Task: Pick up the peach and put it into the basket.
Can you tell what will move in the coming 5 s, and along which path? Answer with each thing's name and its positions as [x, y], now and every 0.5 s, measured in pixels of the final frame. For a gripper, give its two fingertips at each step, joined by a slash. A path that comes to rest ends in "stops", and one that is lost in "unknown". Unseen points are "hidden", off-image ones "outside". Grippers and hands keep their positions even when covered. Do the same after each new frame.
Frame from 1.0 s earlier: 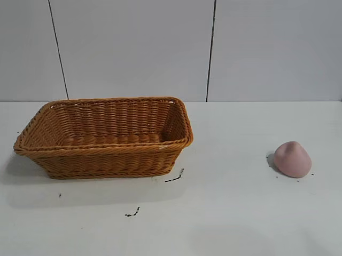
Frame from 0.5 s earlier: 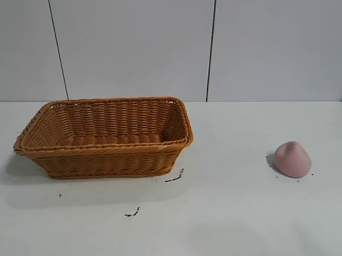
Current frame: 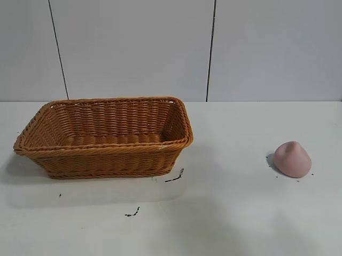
pink peach: [292, 159] [292, 159] [292, 159] [292, 159] [292, 159] [291, 146] [285, 96] [279, 46] [193, 63] [124, 114] [127, 141]
black robot gripper: outside outside outside [273, 145]/[323, 142] [271, 161]/[320, 159] [282, 152]/[310, 149] [281, 102]/[303, 95] [280, 53]/[297, 42] [195, 69]/[209, 58] [127, 121]/[137, 109] [112, 138]/[147, 124]

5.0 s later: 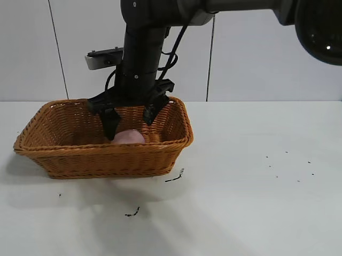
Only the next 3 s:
black robot gripper: [111, 140]/[148, 125] [122, 72]/[169, 63] [212, 50]/[256, 48] [267, 32]/[314, 36] outside outside outside

